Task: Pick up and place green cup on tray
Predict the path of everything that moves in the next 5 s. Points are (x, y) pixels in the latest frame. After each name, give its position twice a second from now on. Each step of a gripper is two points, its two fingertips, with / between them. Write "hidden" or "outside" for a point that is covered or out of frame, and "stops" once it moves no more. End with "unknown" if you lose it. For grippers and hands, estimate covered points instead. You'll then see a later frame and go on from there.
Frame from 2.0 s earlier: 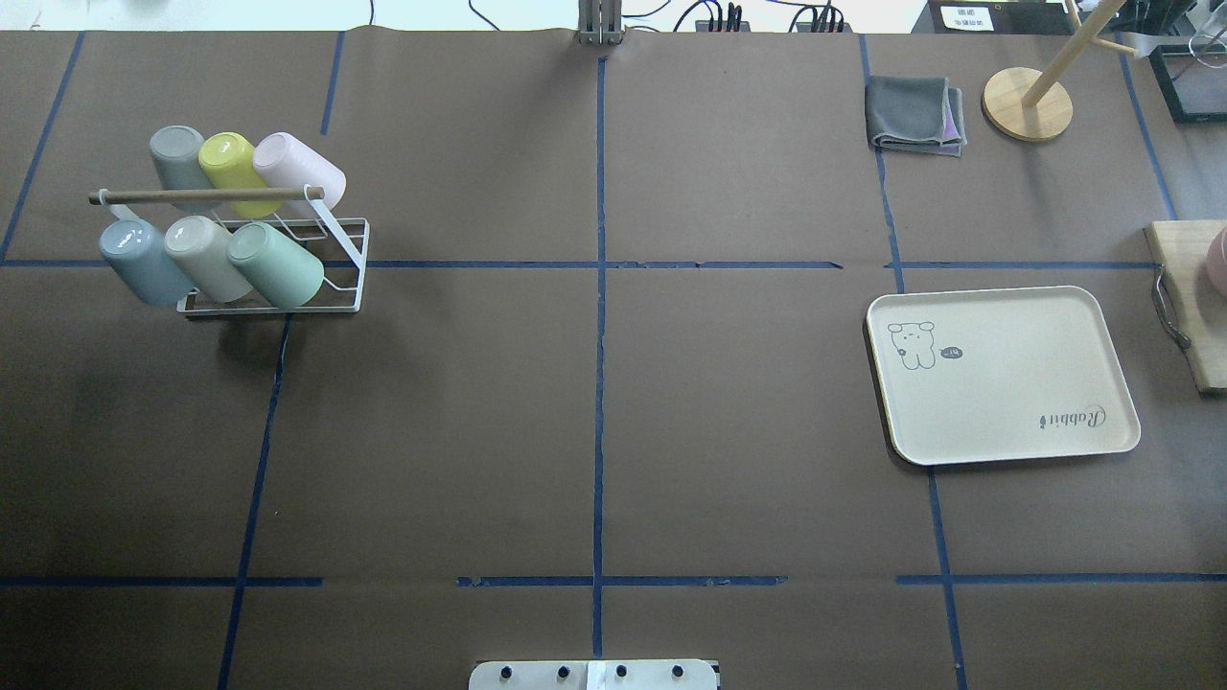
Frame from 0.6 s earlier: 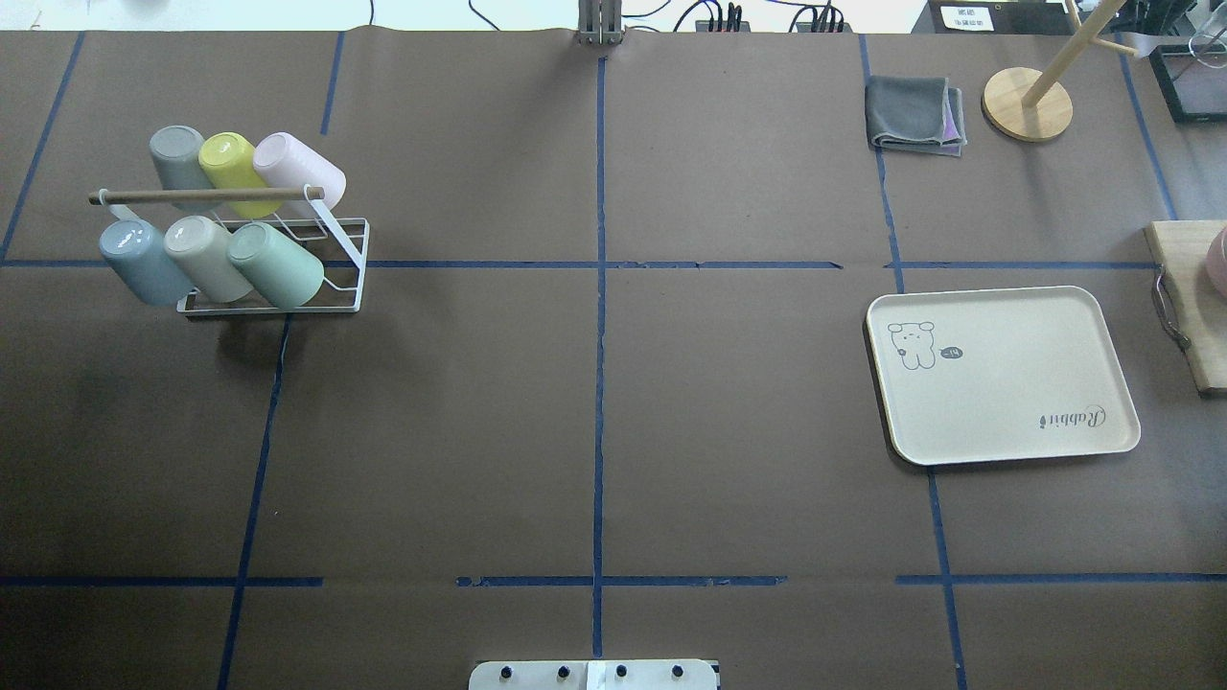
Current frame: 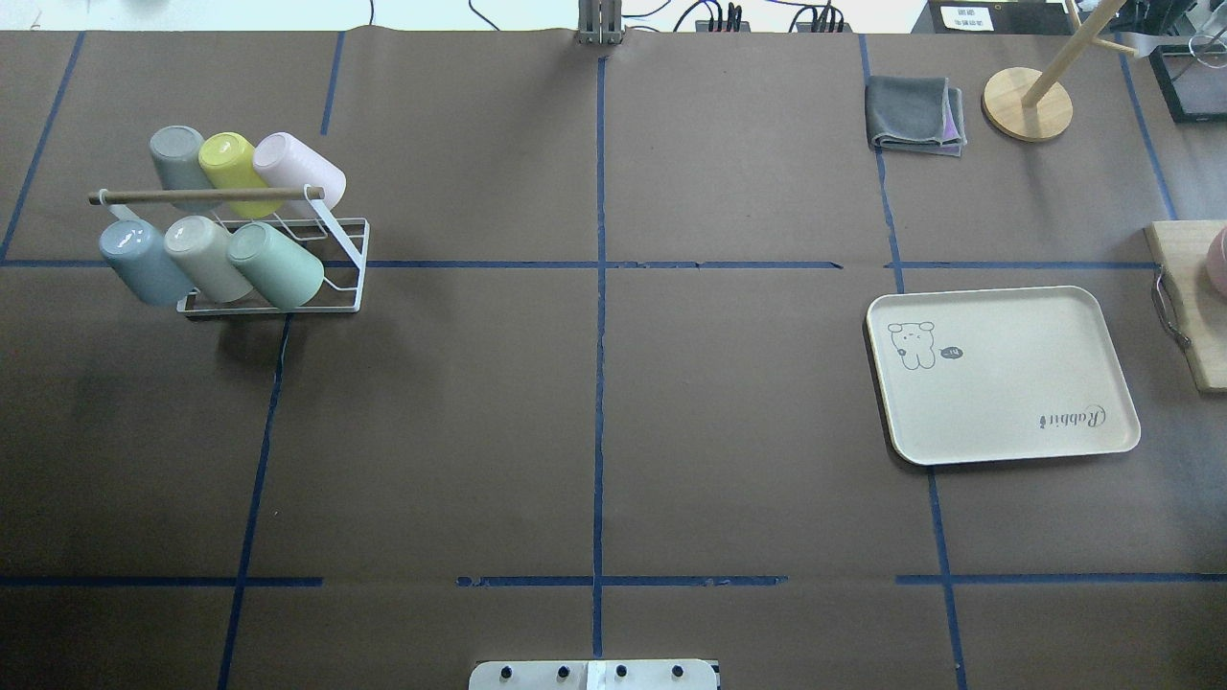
cream rabbit tray: (1003, 376) (1003, 376) (1003, 376) (1003, 376) (1003, 376) (1003, 376) (1003, 376) (1003, 376) (1008, 376) (997, 374) (943, 341)
robot's right gripper: outside (1194, 290)/outside (1142, 341)/(1211, 342) (1122, 372)/(1190, 370) (1107, 378)/(1172, 375) (1098, 381)/(1162, 378) (1100, 386)/(1157, 383) (1107, 387)/(1140, 385) (1114, 387)/(1127, 386) (1113, 382)/(1117, 382) (1128, 359)/(1131, 359)

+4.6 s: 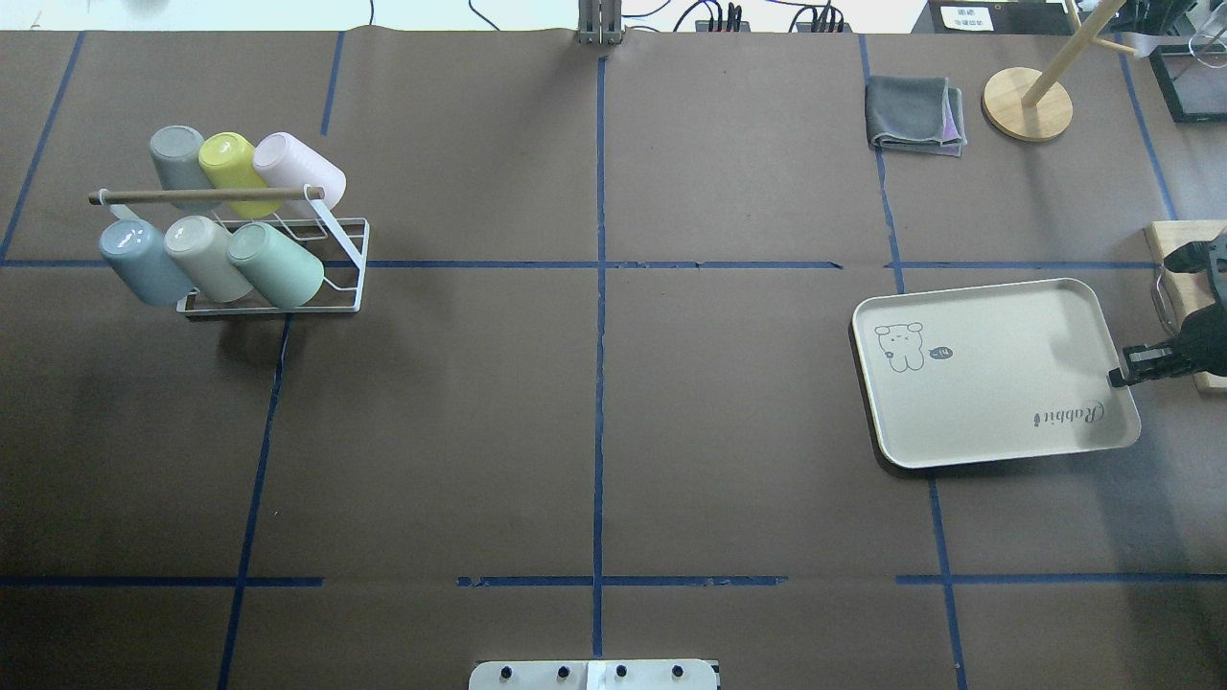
cream rabbit tray: (995, 374) (930, 333) (864, 291) (786, 271) (660, 327) (592, 365) (583, 375) (587, 376) (591, 378) stops
robot's right gripper: (1114, 379)/(1118, 379) (1128, 354)/(1131, 354) (1069, 306)/(1072, 307) (907, 305)/(910, 306) (761, 363)/(764, 364) (717, 401)/(720, 402) (710, 408)/(713, 409) (713, 408)/(716, 409) (716, 409)/(720, 409) (718, 408)/(723, 409) (700, 395)/(748, 405)

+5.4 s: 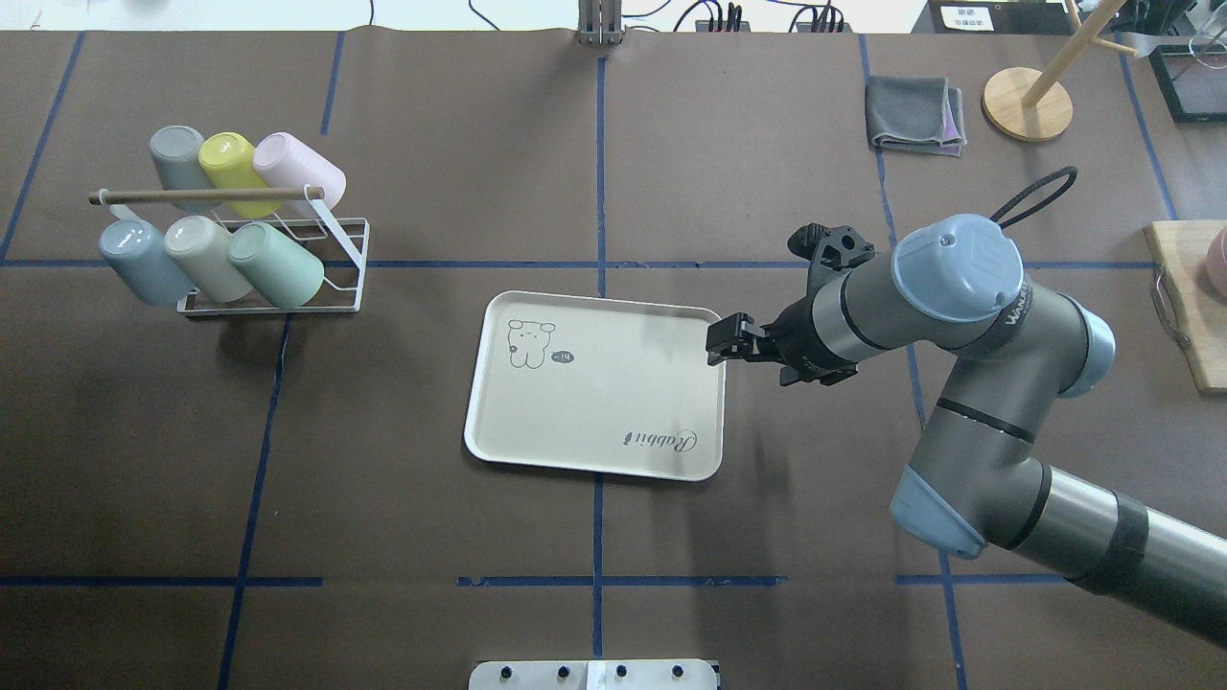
robot's left gripper: outside outside outside outside/(0, 189) (12, 117)/(87, 207) (100, 152)/(130, 252) (195, 217)/(166, 305) (275, 228)/(222, 299) (291, 237)/(235, 301) (297, 237)/(239, 297) (303, 235)/(244, 293)
robot's right gripper: (714, 358)/(780, 377) (764, 315)/(838, 336) (849, 282)/(930, 289) (974, 271)/(1056, 266) (1117, 268)/(1199, 258) (1203, 267)/outside outside outside outside stops

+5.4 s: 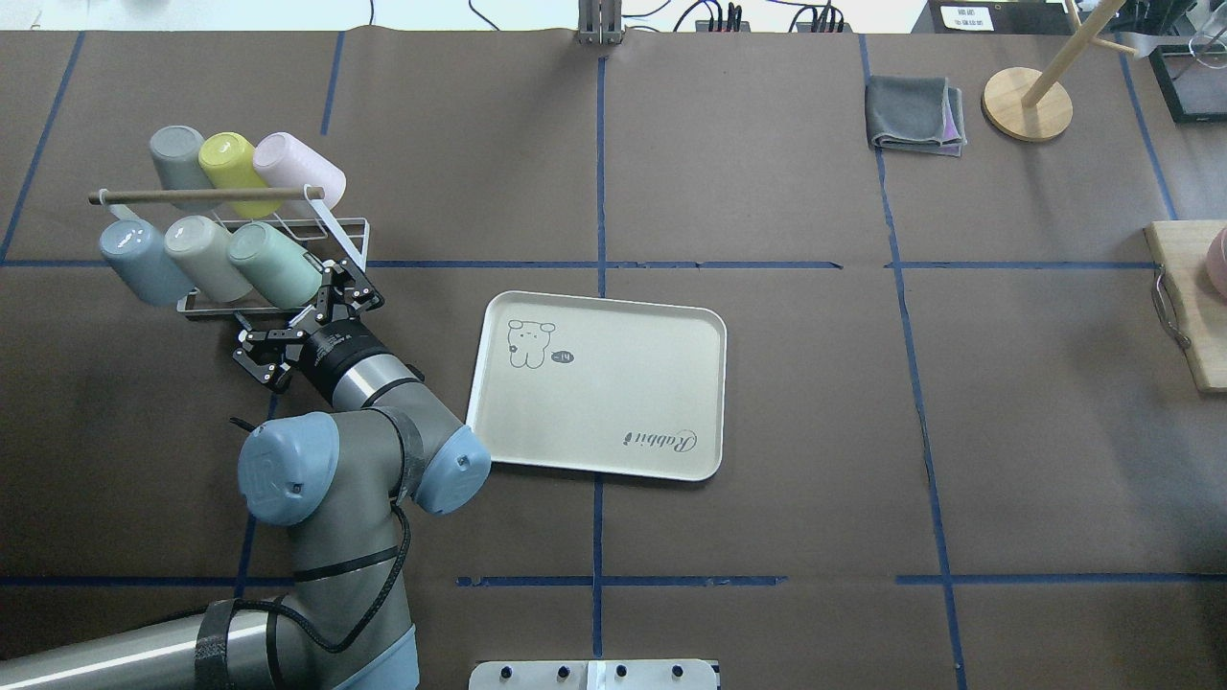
green cup: (276, 264) (276, 264) (276, 264) (276, 264) (276, 264) (276, 264) (275, 260) (271, 255) (266, 249) (261, 242) (255, 234)
robot's left gripper: (306, 260)/(243, 312) (314, 263)/(249, 312) (311, 250)/(247, 298) (292, 236)/(230, 285) (298, 239)/(236, 286) (300, 238)/(240, 283) (291, 237)/(247, 270) (289, 232)/(245, 266) (286, 231)/(241, 265) (284, 223)/(239, 258) (278, 210)/(230, 246)

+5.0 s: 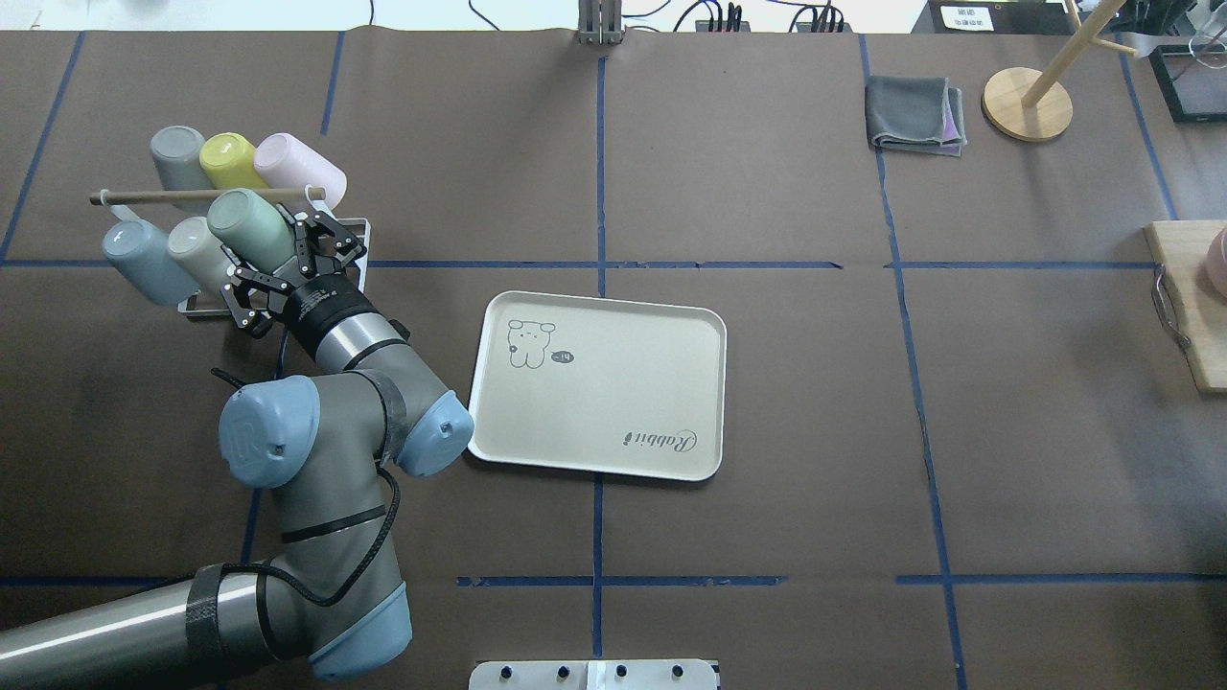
green cup: (255, 234) (226, 186) (200, 145) (226, 157) (321, 200) (407, 236) (481, 269) (530, 301) (547, 320) (570, 357) (585, 356)
robot's left gripper: (277, 209)/(230, 245) (252, 164)/(204, 203) (226, 117)/(177, 162) (247, 128)/(219, 186) (322, 174)/(324, 236) (410, 218)/(431, 274) (462, 250)/(493, 298) (516, 292)/(552, 330) (532, 307)/(568, 340) (559, 345)/(597, 378) (574, 346)/(613, 378)

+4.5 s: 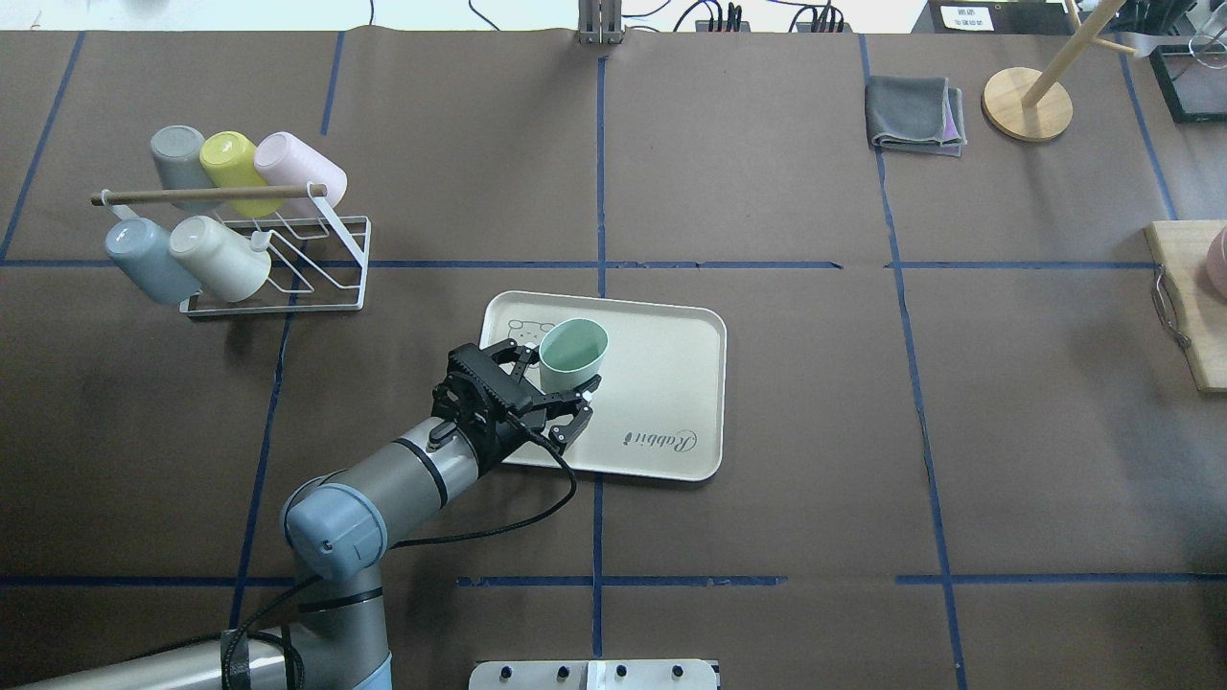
green cup: (569, 357) (584, 357) (602, 349) (598, 347) (591, 355) stops
robot's left gripper: (558, 343)/(595, 376) (572, 347)/(611, 379) (588, 339)/(627, 370) (585, 329)/(626, 361) (575, 319)/(632, 362) (578, 301)/(637, 344) (587, 260)/(651, 306) (529, 187)/(599, 236) (345, 126)/(422, 163) (17, 94)/(96, 121) outside

